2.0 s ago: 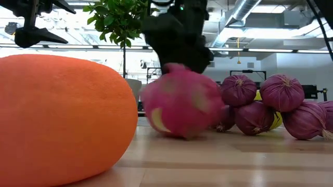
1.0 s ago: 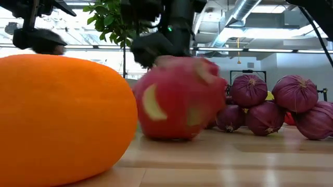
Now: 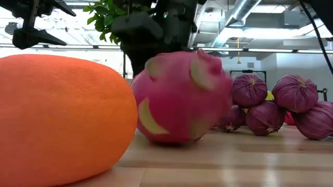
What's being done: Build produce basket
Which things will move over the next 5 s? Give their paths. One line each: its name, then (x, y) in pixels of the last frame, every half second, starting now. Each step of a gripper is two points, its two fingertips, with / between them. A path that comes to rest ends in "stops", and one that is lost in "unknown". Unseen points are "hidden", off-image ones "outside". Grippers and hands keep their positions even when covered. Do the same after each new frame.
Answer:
pink dragon fruit: (180, 97) (206, 85) (215, 31) (203, 51) (191, 70) (183, 88) (175, 100) (173, 102) stops
left gripper: (75, 16)/(67, 45) (75, 16)/(67, 45) (75, 18)/(66, 47) (77, 18)/(67, 46) (78, 18)/(68, 46) (77, 25)/(65, 50) (77, 26)/(65, 51) (77, 26)/(64, 52) (76, 26)/(64, 52) stops
right gripper: (146, 101)/(180, 101) (167, 93)/(210, 88) (158, 49)/(208, 34) (166, 60)/(203, 49) (175, 70)/(198, 65) (170, 87)/(192, 84) (165, 92)/(193, 90) (196, 66)/(216, 63) (236, 34)/(245, 29) (263, 68)/(270, 61) (264, 100)/(270, 93)

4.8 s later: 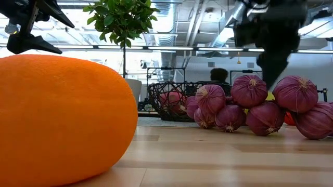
round yellow fruit: (263, 110) hidden (262, 92) (214, 52) (189, 66) (185, 82) (185, 95) (184, 95) stops
right gripper: (267, 91)/(272, 83) (261, 113)/(266, 108) (262, 97)/(268, 89) (217, 43)/(227, 50) (189, 60)/(199, 65) (186, 75)/(199, 78) (187, 85)/(203, 86) (218, 94)/(238, 95) (248, 103)/(273, 103) (278, 112)/(308, 112) (285, 109)/(305, 109)

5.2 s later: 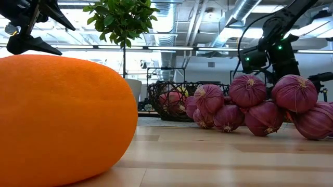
red tomato: (296, 109) (268, 91) (240, 74) (217, 62) (212, 74) (207, 86) (205, 92) hidden hidden hidden hidden
right gripper: (288, 108)/(304, 108) (262, 90)/(274, 89) (236, 73)/(245, 71) (214, 62)/(221, 58) (210, 72)/(216, 70) (206, 83)/(211, 81) (211, 73)/(218, 74) (258, 43)/(264, 49) outside outside outside

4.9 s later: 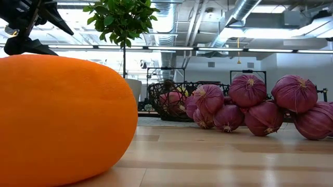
green lime: hidden hidden hidden (231, 63) (222, 74) (221, 84) (218, 92) stops
right gripper: outside outside outside (230, 56)/(235, 59) (219, 69)/(227, 73) (229, 66)/(239, 74) (259, 44)/(270, 57) outside outside outside outside

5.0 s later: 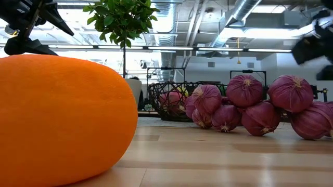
red chili pepper: hidden (268, 50) (204, 53) (194, 77) (199, 86) stops
right gripper: outside (251, 46)/(262, 48) (196, 48)/(206, 51) (185, 71)/(195, 75) (198, 64)/(208, 72) (243, 38)/(254, 48) outside outside outside outside outside

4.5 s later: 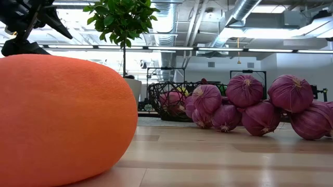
red-orange chili pepper: hidden hidden hidden (186, 76) (183, 95) (182, 100) stops
oval orange fruit: (47, 121) (47, 121) (47, 121) (47, 121) (47, 121) (47, 121) (47, 121) (64, 115) (92, 104) (109, 34) (146, 15)
right gripper: outside outside outside (185, 70)/(187, 75) (181, 65)/(183, 68) (161, 16)/(165, 20) outside outside (96, 127)/(79, 155) outside (170, 27)/(163, 32)

